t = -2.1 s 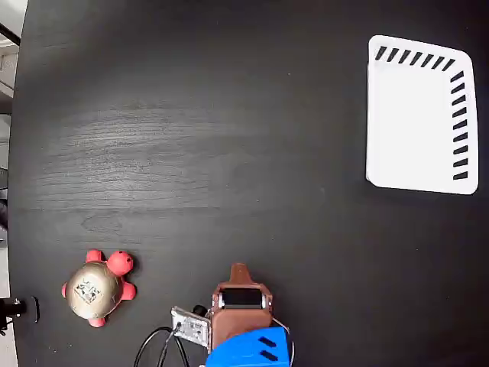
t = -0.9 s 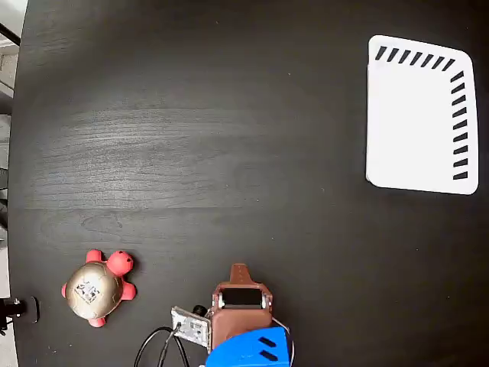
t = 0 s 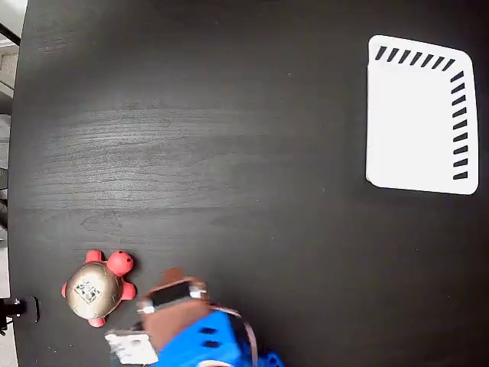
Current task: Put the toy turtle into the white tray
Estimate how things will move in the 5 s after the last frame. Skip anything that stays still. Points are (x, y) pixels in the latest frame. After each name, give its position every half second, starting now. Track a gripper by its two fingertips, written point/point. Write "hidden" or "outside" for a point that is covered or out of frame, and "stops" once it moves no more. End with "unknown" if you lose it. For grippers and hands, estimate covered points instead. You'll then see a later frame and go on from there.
red toy turtle with gold shell: (98, 287) (98, 287) (98, 287) (98, 287) (98, 287) (98, 287) (98, 287) (100, 286) (104, 283) (113, 266) (142, 221)
brown gripper on blue arm: (173, 269)/(176, 276) (99, 294)/(113, 305) (68, 281)/(118, 323) (68, 274)/(121, 322) (63, 274)/(118, 321) (60, 275)/(112, 318) (65, 272)/(111, 315) (73, 269)/(113, 311) (82, 264)/(115, 306) (92, 246)/(123, 290) (125, 200)/(151, 246)

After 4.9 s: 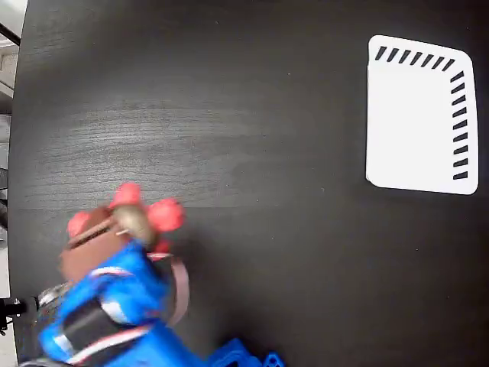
red toy turtle with gold shell: (124, 228) (261, 178) (377, 129) (404, 118) (417, 112) (418, 105) stops
brown gripper on blue arm: (105, 208)/(134, 252) (254, 148)/(256, 204) (391, 102)/(362, 151) (425, 92)/(388, 140) (444, 87)/(402, 135) (458, 82)/(412, 131) (444, 93)/(410, 131) (373, 79)/(359, 102) (256, 117)/(255, 128) (228, 199)/(229, 206) (239, 251)/(240, 257)

